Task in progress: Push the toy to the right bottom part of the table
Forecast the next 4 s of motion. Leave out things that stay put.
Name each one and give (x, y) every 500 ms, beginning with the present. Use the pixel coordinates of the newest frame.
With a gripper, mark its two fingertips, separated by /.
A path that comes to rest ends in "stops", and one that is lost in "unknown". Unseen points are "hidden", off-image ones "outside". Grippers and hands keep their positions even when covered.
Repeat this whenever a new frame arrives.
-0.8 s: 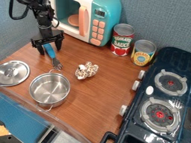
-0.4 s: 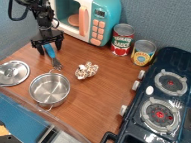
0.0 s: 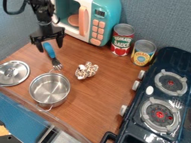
leopard plush toy: (87, 71) (87, 71) (90, 73) (95, 77) (96, 76) (98, 89) (99, 100) (97, 108) (96, 117)
black robot gripper: (42, 52)/(60, 47) (61, 56)/(80, 55) (77, 67)/(96, 68) (85, 77)/(102, 78) (90, 75)/(102, 77) (92, 86)/(105, 90) (91, 97)/(106, 101) (88, 105)/(106, 110) (85, 113)/(107, 119)

